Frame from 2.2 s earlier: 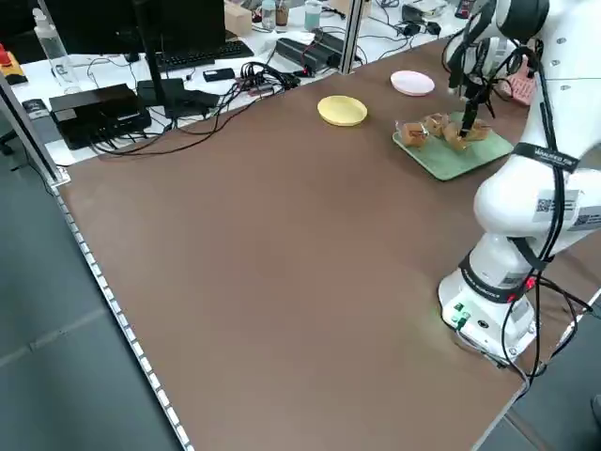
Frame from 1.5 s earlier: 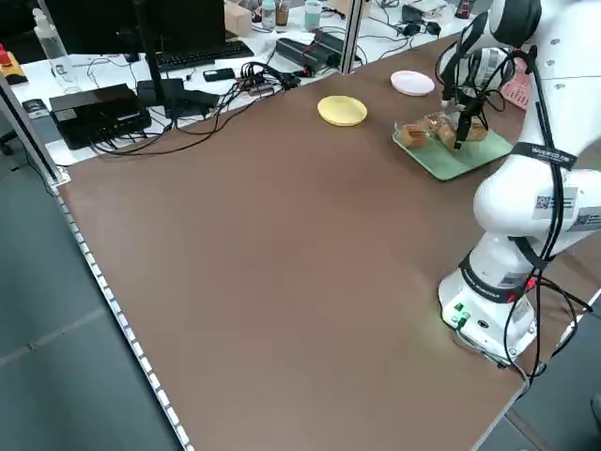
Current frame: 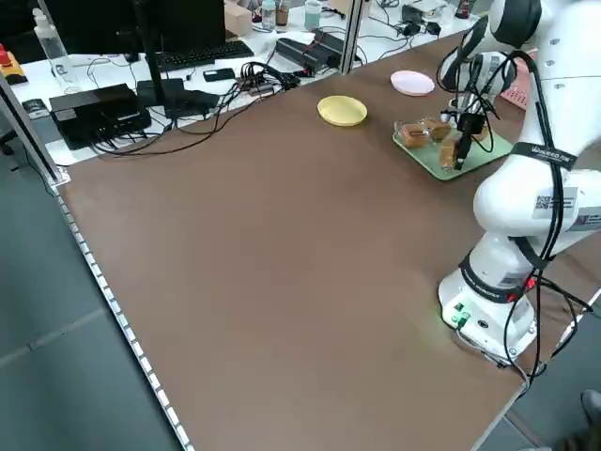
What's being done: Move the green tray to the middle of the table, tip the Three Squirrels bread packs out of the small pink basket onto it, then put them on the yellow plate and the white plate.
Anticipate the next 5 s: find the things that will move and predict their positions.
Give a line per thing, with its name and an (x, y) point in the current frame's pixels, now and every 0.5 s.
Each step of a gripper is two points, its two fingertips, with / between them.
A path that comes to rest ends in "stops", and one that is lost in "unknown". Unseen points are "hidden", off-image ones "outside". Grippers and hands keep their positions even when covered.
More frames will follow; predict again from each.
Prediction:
wrapped bread pack: (449, 153) (444, 154) (439, 155) stops
wrapped bread pack: (475, 130) (475, 130) (475, 130) (475, 130) (475, 130) (477, 131) (479, 133) (483, 135) (489, 137) (494, 139) (494, 139)
left gripper: (457, 169)/(460, 161) (449, 147)/(453, 139) (441, 125)/(445, 118) (442, 112)/(445, 105) (454, 112)/(458, 106) (462, 120)/(465, 114) (468, 129)/(472, 124) (471, 130)/(475, 124) (472, 123)/(475, 117) (472, 116)/(476, 111) (456, 120)/(463, 117)

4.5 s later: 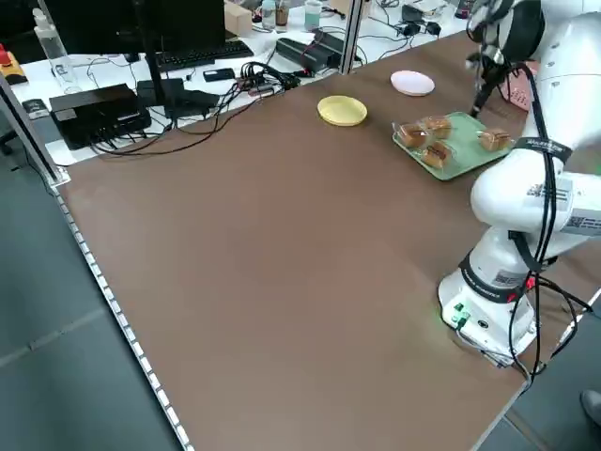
wrapped bread pack: (437, 127) (437, 127) (438, 128) (439, 129) (448, 127) (456, 125) (464, 122) (464, 119) (461, 119) stops
left gripper: (472, 116)/(476, 111) (456, 120)/(463, 117) (440, 123)/(450, 123) (424, 127)/(437, 129) (434, 127)/(447, 127) (445, 128)/(457, 126) (451, 126)/(463, 123) (447, 122)/(460, 118) (440, 113)/(453, 109) (436, 96)/(450, 93) outside

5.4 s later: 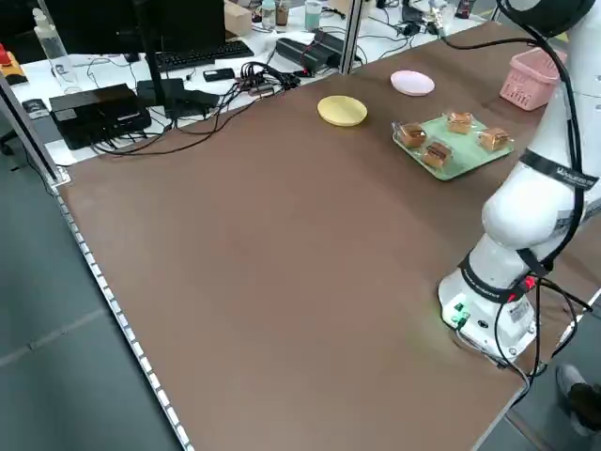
left gripper: outside outside outside outside (393, 99)/(413, 91) (395, 111)/(414, 105) (397, 127)/(415, 122) (397, 132)/(415, 127) stops
right gripper: outside outside outside outside outside outside outside outside (483, 79)/(480, 72) (476, 90)/(474, 83) (468, 104)/(467, 96)

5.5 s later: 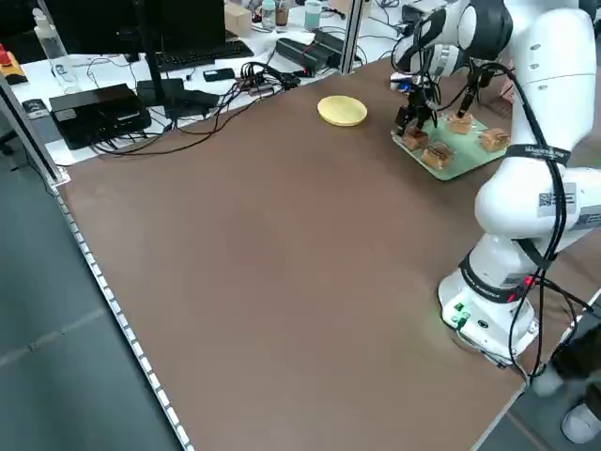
wrapped bread pack: (459, 122) (459, 123) (458, 123) (456, 100) (452, 71) hidden hidden (412, 69) (412, 71) (411, 75) (410, 77)
left gripper: (399, 135)/(418, 131) (399, 136)/(418, 131) (401, 136)/(419, 131) (401, 132)/(417, 127) (400, 127)/(415, 121) (400, 125)/(414, 121) (401, 125)/(415, 123) (407, 126)/(423, 124) (409, 128)/(427, 126) (409, 131)/(428, 129) (409, 135)/(427, 131)
right gripper: (460, 117)/(460, 110) (460, 128)/(459, 116) (459, 130)/(458, 119) (456, 106)/(455, 95) (453, 75)/(451, 65) (443, 60)/(441, 51) (427, 54)/(425, 46) (417, 67)/(415, 58) (414, 74)/(412, 64) (415, 77)/(413, 67) (439, 84)/(443, 75)

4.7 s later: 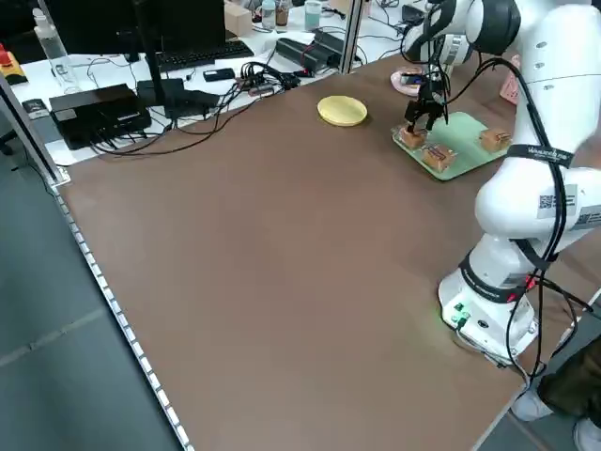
wrapped bread pack: (412, 136) (412, 136) (413, 136) (414, 134) (412, 129) (398, 107) (378, 95) (348, 98) (344, 99) (341, 101) (339, 105)
left gripper: (409, 133)/(428, 131) (408, 136)/(426, 132) (408, 136)/(424, 132) (408, 135)/(422, 132) (405, 130)/(417, 127) (391, 107)/(403, 104) (370, 94)/(383, 92) (340, 97)/(353, 95) (337, 100)/(348, 96) (334, 103)/(346, 98) (334, 105)/(350, 98)
right gripper: (416, 79)/(413, 68) (454, 88)/(463, 80) (473, 102)/(487, 97) (479, 121)/(495, 117) (485, 137)/(501, 133) (486, 141)/(501, 136) (486, 143)/(501, 137) (485, 142)/(499, 137) outside outside outside

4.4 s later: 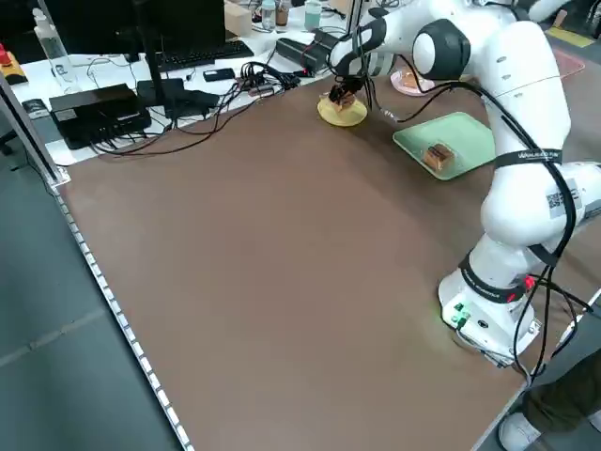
left gripper: (334, 102)/(345, 98) (334, 105)/(349, 98) (351, 112)/(369, 105) (392, 128)/(410, 119) (433, 143)/(451, 134) (443, 150)/(460, 142) (444, 153)/(461, 145) (432, 148)/(450, 140) (429, 149)/(447, 141) (428, 153)/(446, 146) (427, 163)/(444, 153)
right gripper: outside outside outside outside (410, 65)/(421, 62) (410, 64)/(421, 60) (413, 59)/(424, 55) (421, 47)/(433, 43) outside outside outside

